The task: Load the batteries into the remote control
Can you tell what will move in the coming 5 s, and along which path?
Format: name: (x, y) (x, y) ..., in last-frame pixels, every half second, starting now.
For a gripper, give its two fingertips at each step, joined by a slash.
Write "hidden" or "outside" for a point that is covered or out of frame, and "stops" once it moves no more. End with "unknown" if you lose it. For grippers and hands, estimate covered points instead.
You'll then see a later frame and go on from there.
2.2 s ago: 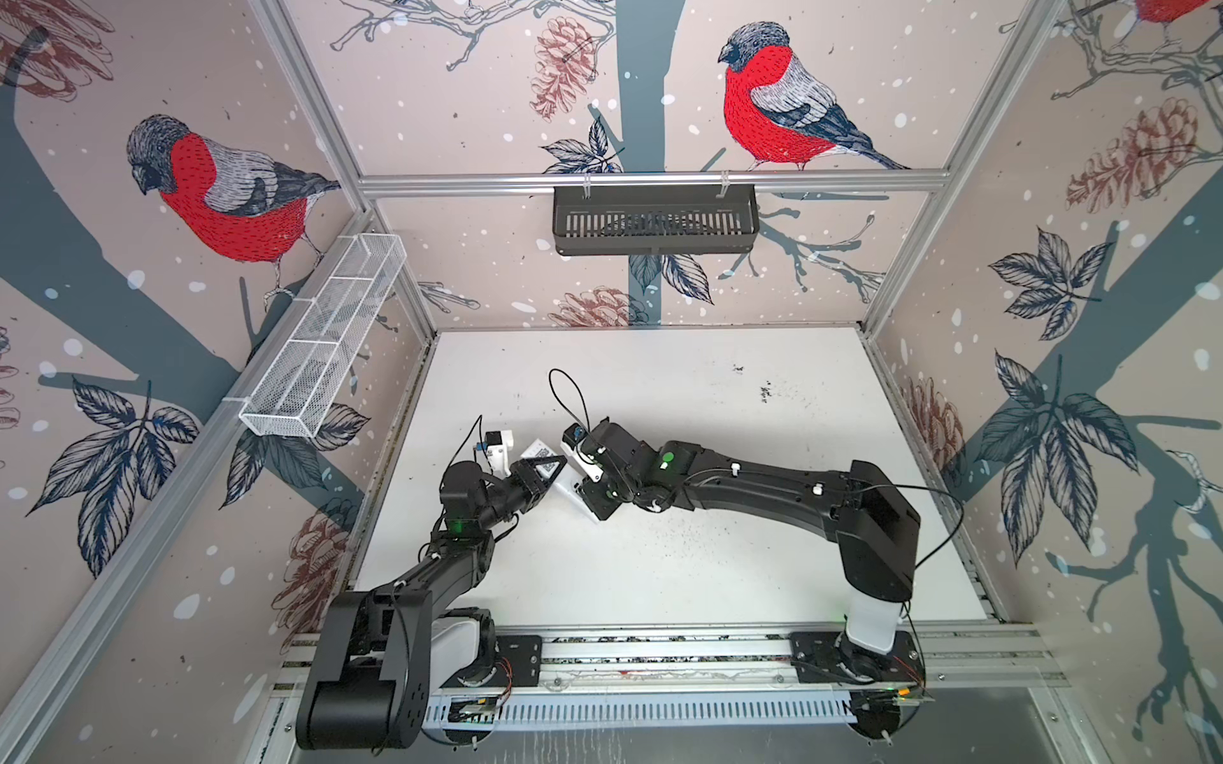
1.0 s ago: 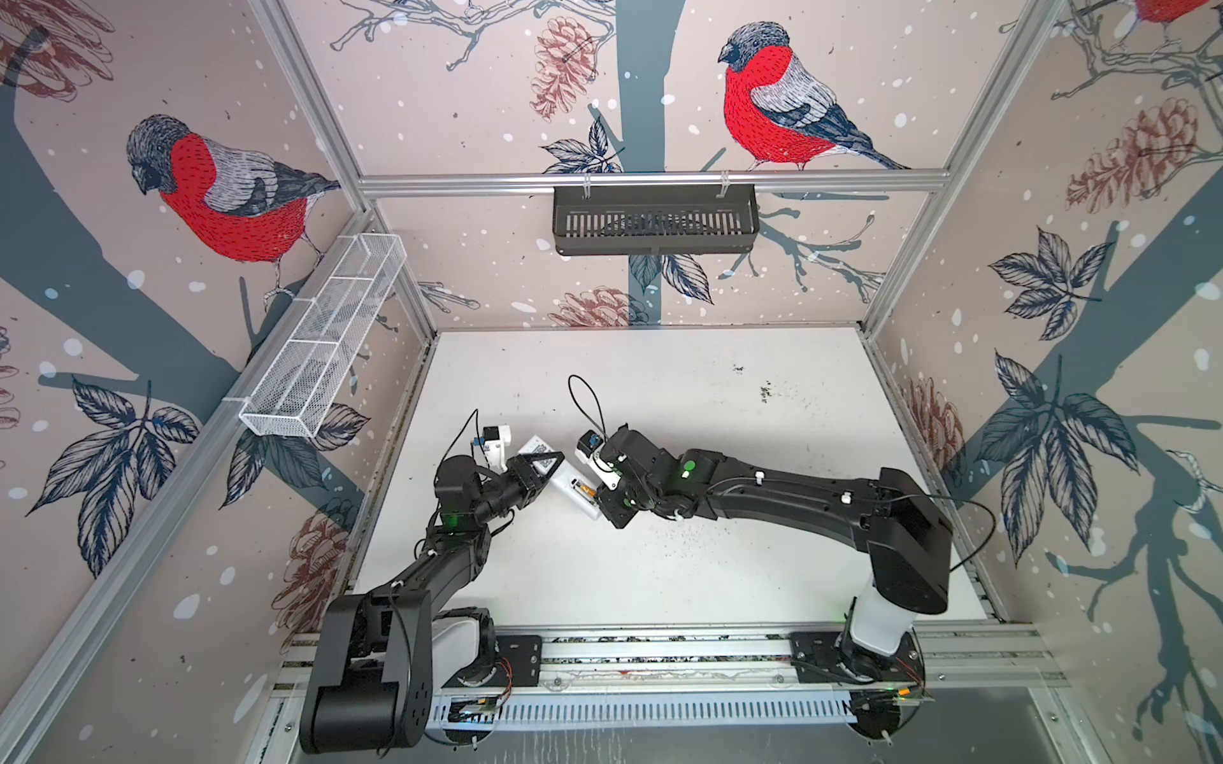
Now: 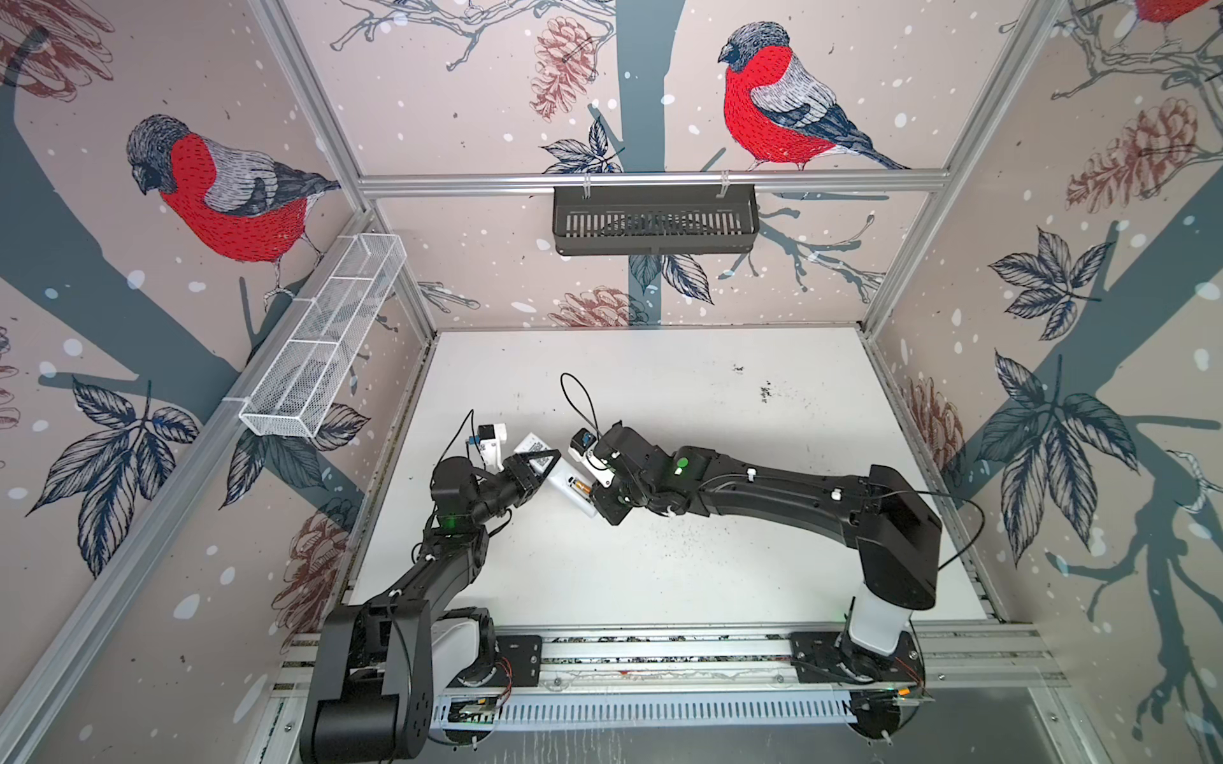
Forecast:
left gripper: (560, 453)/(552, 462) (558, 454)/(551, 464) (565, 453)/(557, 464) (583, 455)/(575, 466) (587, 455)/(577, 466) (586, 454)/(576, 466) (570, 452)/(562, 463) (560, 452)/(553, 463) stops
right gripper: (589, 489)/(592, 497) (583, 487)/(588, 495) (605, 476)/(613, 486) (616, 490)/(622, 498) (604, 509)/(609, 515) (599, 497)/(605, 503) (604, 479)/(615, 490) (617, 456)/(634, 466) (629, 447)/(647, 450) (631, 453)/(649, 454) (632, 459)/(650, 458)

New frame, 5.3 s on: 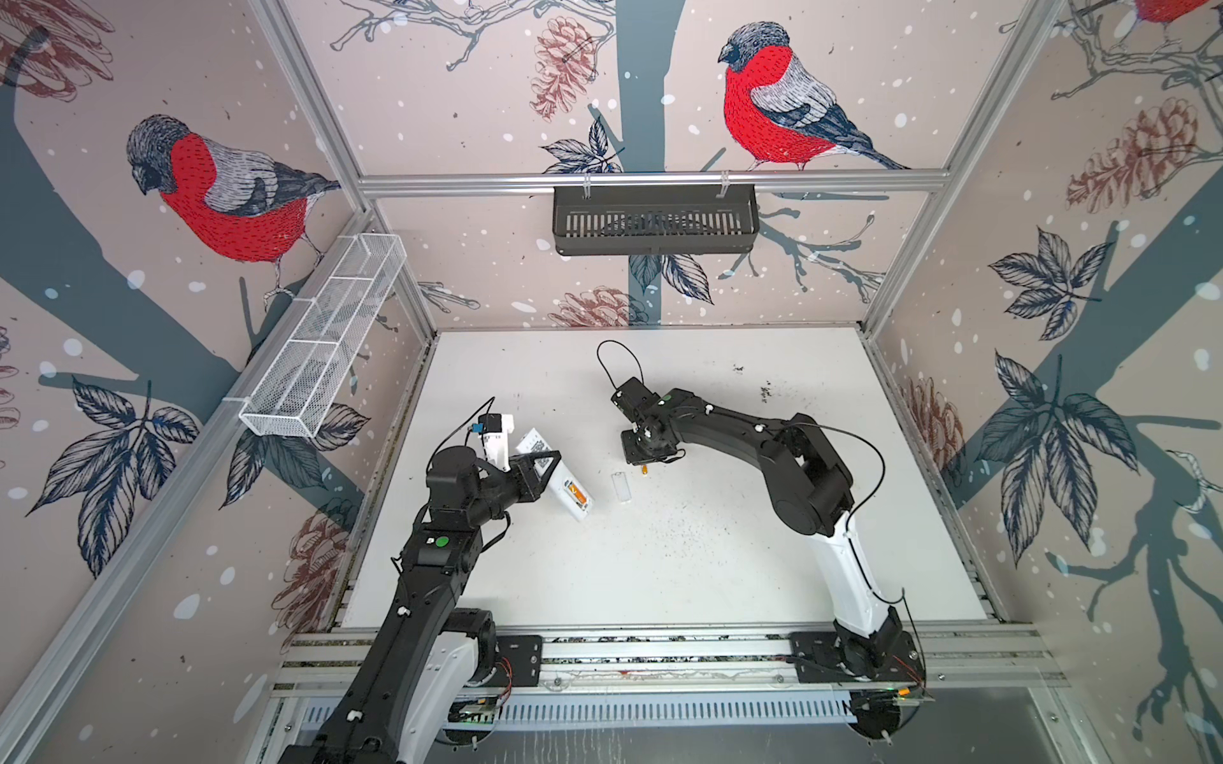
white remote control: (554, 474) (554, 474) (569, 480) (579, 483) (583, 484) (583, 485) (583, 485) (581, 484) (578, 482) stops
orange battery: (575, 495) (575, 495) (590, 503) (600, 505) (604, 508) (604, 510) (604, 510) (602, 508) (599, 506) stops
orange battery: (644, 464) (646, 467) hidden hidden (604, 499) (605, 506) (606, 508) (605, 507) (603, 504) stops
left gripper: (560, 453)/(552, 464) (562, 453)/(554, 464) (575, 458)/(566, 469) (583, 460)/(574, 470) (587, 460)/(577, 470) (587, 460)/(577, 470) (587, 460)/(577, 470) (586, 459)/(576, 469) (584, 457)/(574, 469) stops
right gripper: (633, 462)/(652, 460) (636, 467)/(652, 464) (626, 458)/(637, 467) (605, 472)/(612, 482) (591, 486)/(596, 494) (589, 494)/(594, 501) stops

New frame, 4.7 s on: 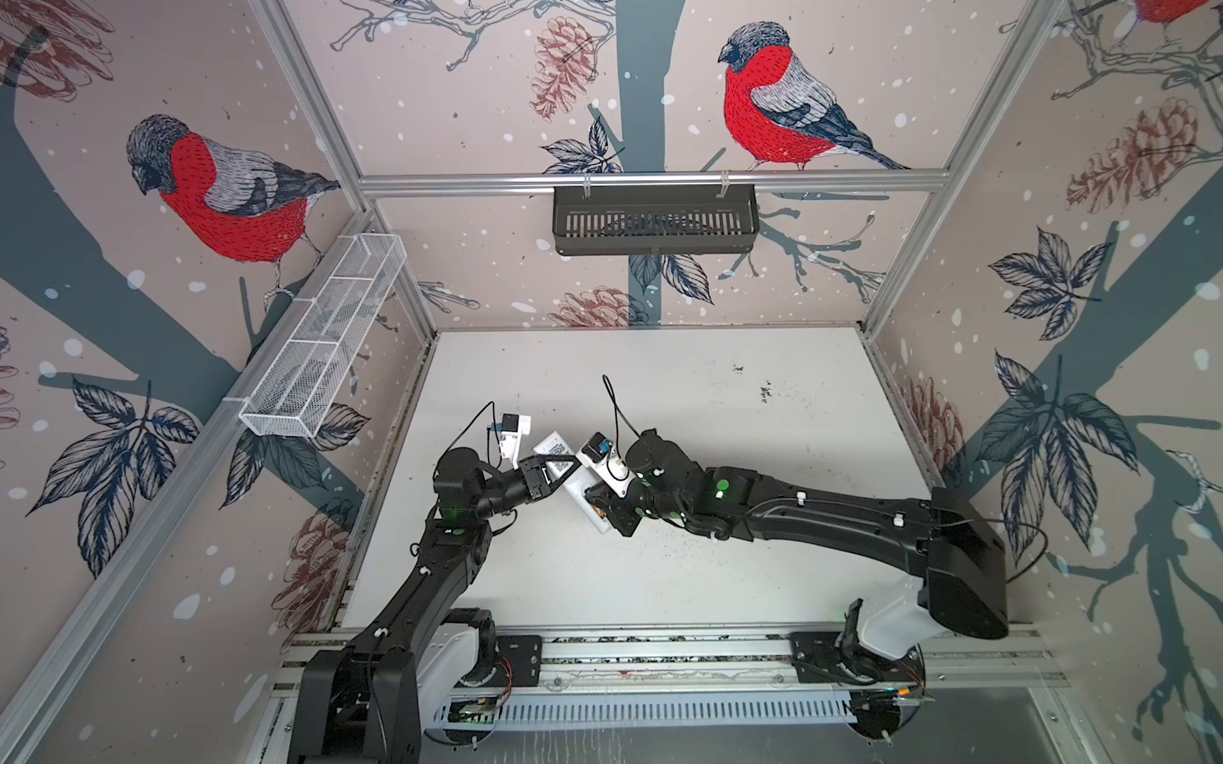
white remote control: (573, 481) (568, 479) (568, 474) (580, 481) (582, 484) (581, 483) (574, 479) (544, 470) stops
orange battery: (594, 504) (590, 500) (589, 495) (599, 508) (599, 512) (598, 509) (591, 503) (563, 492) stops
orange battery: (598, 502) (594, 499) (593, 491) (603, 505) (604, 510) (603, 507) (597, 501) (567, 490) stops
left gripper: (579, 458)/(569, 470) (573, 456)/(566, 468) (572, 451)/(564, 463) (584, 458)/(575, 469) (588, 461)/(578, 471) (587, 459)/(577, 469) (579, 455)/(571, 466) (550, 448)/(544, 459) stops
right gripper: (585, 493)/(592, 500) (581, 491)/(590, 499) (593, 491)/(599, 499) (615, 493)/(622, 500) (605, 511)/(610, 517) (602, 511)/(608, 516) (607, 500)/(615, 507) (612, 483)/(627, 498) (608, 488)/(619, 503) stops

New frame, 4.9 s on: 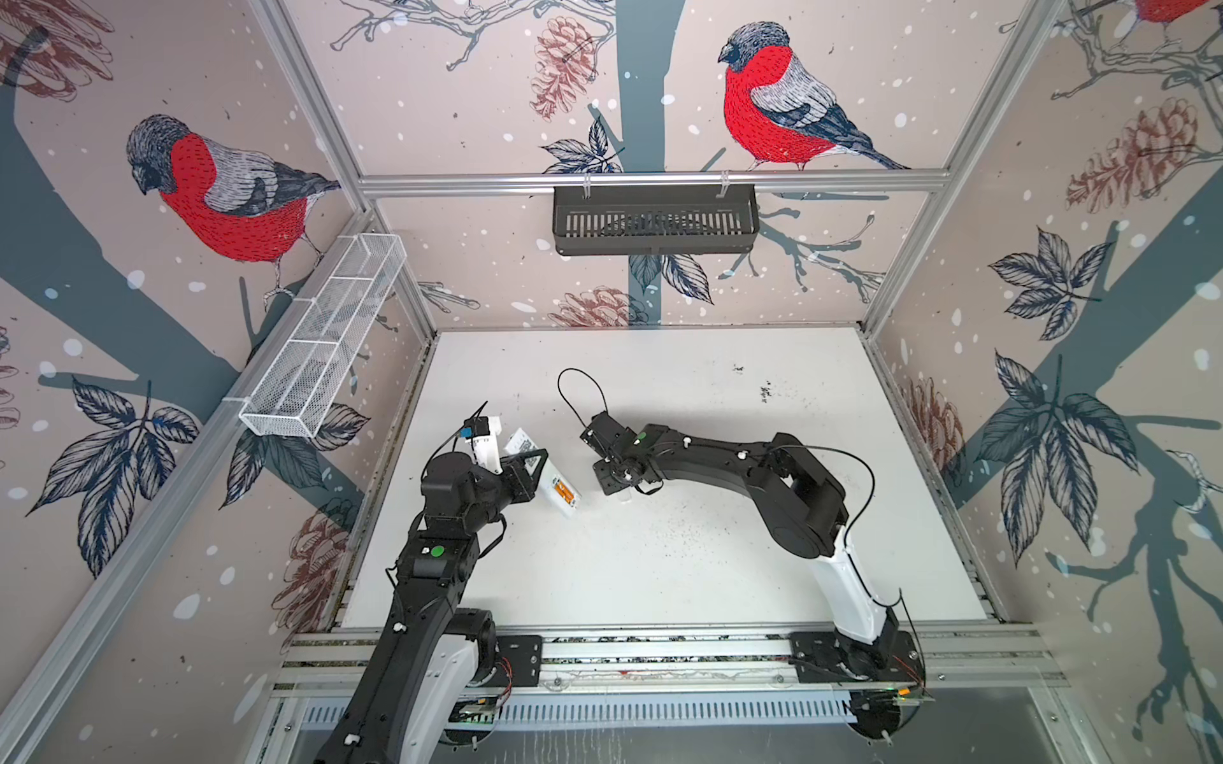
white remote control: (543, 472) (543, 472) (545, 474) (545, 474) (550, 475) (558, 476) (558, 476) (558, 476) (558, 476) (563, 479) (573, 482)
orange battery: (562, 493) (562, 493) (564, 495) (564, 495) (569, 497) (577, 500) (577, 500) (577, 500) (577, 500) (582, 503) (592, 507)
orange battery: (566, 491) (566, 491) (568, 493) (568, 493) (573, 496) (581, 499) (581, 499) (581, 499) (581, 499) (586, 500) (596, 503)
left gripper: (547, 451)/(541, 462) (547, 451)/(541, 462) (548, 453)/(543, 464) (550, 453)/(543, 464) (556, 454)/(548, 465) (564, 455)/(556, 466) (564, 455)/(556, 466) (564, 455)/(556, 466) (564, 455)/(556, 466) (568, 458)/(561, 469) (579, 461)/(569, 471)
right gripper: (602, 481)/(613, 495) (606, 485)/(617, 500) (648, 510)/(659, 523) (642, 504)/(654, 520) (645, 503)/(656, 517) (640, 502)/(652, 516) (627, 512)/(640, 527) (636, 516)/(648, 529) (632, 519)/(643, 532) (628, 503)/(641, 521) (612, 479)/(623, 493)

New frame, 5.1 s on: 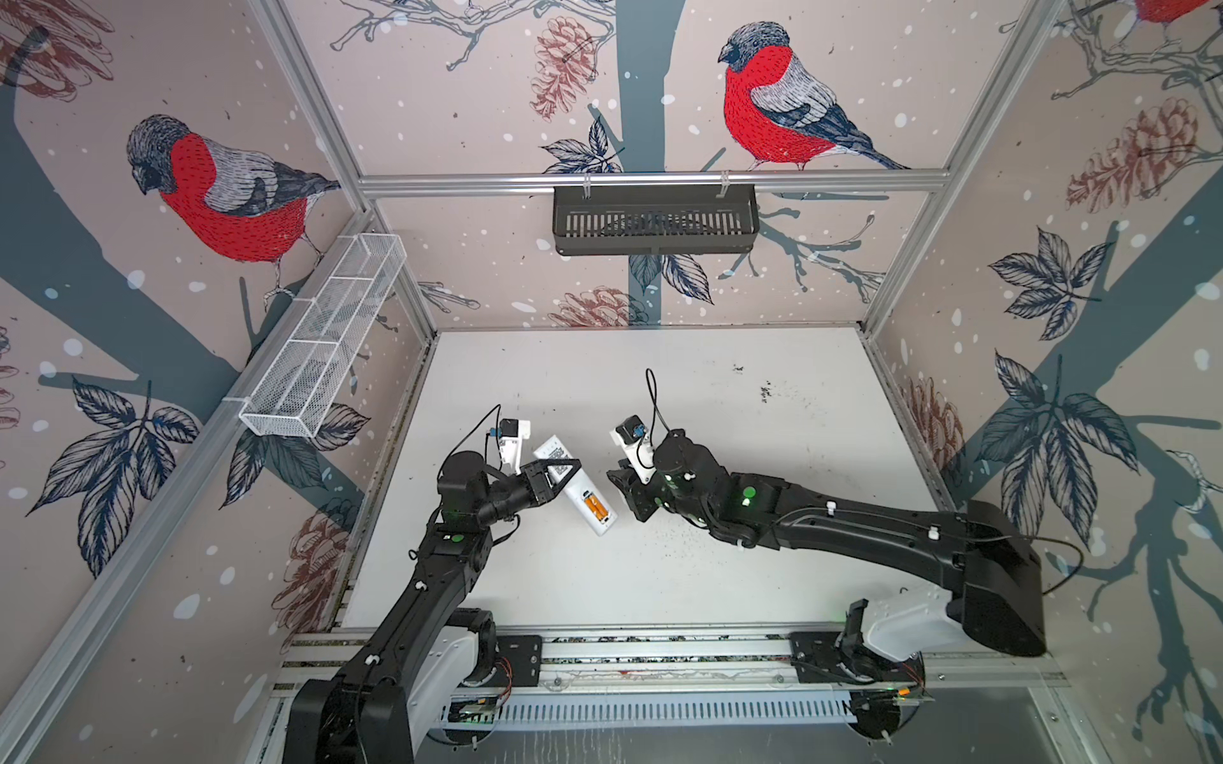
white battery cover: (617, 483) (603, 493) (599, 498) (596, 500) (597, 505) (598, 508) (600, 508) (608, 516) stops
right gripper: (608, 474)/(619, 487) (592, 483)/(605, 497) (587, 490)/(600, 502) (585, 491)/(598, 504) (582, 496)/(595, 507) (579, 501)/(593, 511) (596, 489)/(621, 468) (604, 514)/(615, 488) (600, 519)/(615, 492) stops

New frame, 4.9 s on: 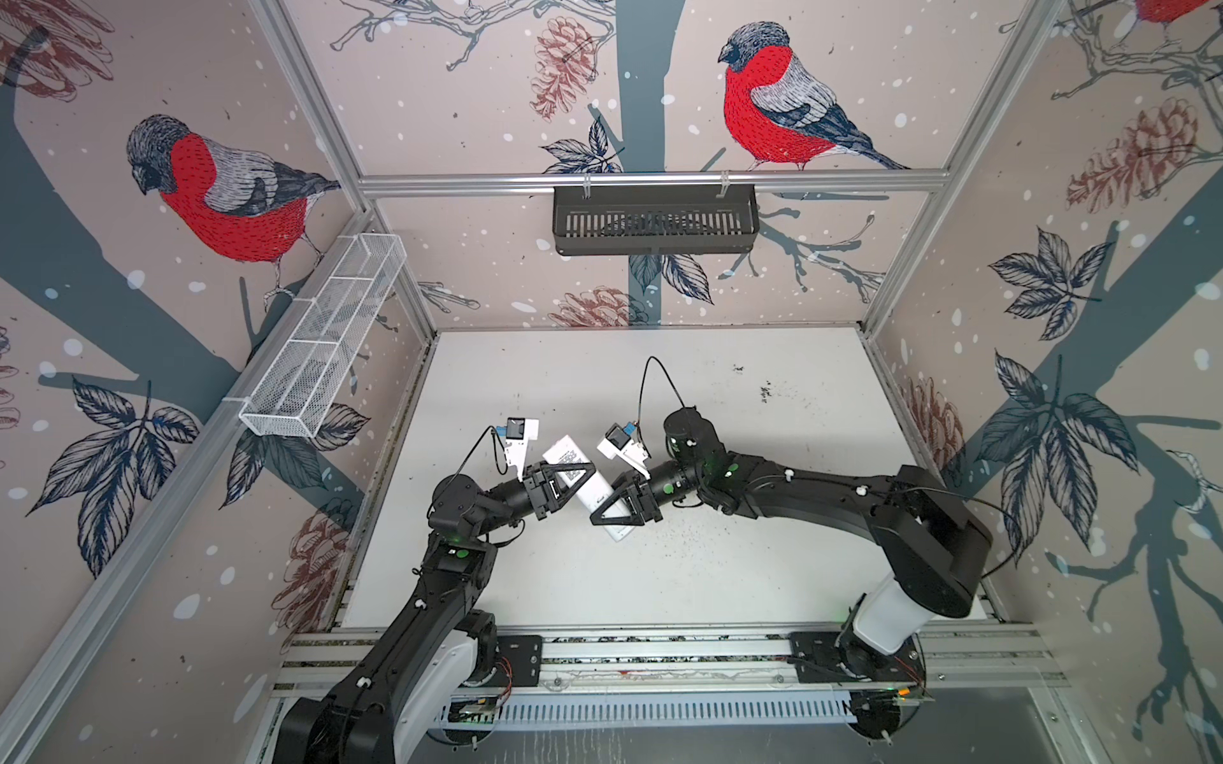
white remote control: (587, 489) (605, 484) (638, 462) (659, 455) (674, 452) stops
white battery cover: (608, 516) (627, 508) (655, 485) hidden hidden hidden hidden hidden hidden hidden hidden
left gripper: (594, 466)/(585, 476) (593, 457)/(592, 467) (587, 455)/(583, 462) (584, 453)/(582, 461) (583, 452)/(581, 459) (583, 449)/(581, 457) (590, 424)/(588, 433) (553, 404)/(556, 432) (529, 435)/(531, 457) (516, 427)/(464, 445) (518, 430)/(456, 444)
right gripper: (590, 520)/(613, 489) (607, 504)/(626, 489) (633, 476)/(650, 476) (652, 476)/(669, 473) (664, 473)/(683, 469) (661, 463)/(687, 460) (718, 416)/(722, 448) (779, 420)/(778, 451) (791, 422)/(789, 451) (803, 427)/(796, 457) (804, 424)/(797, 456)

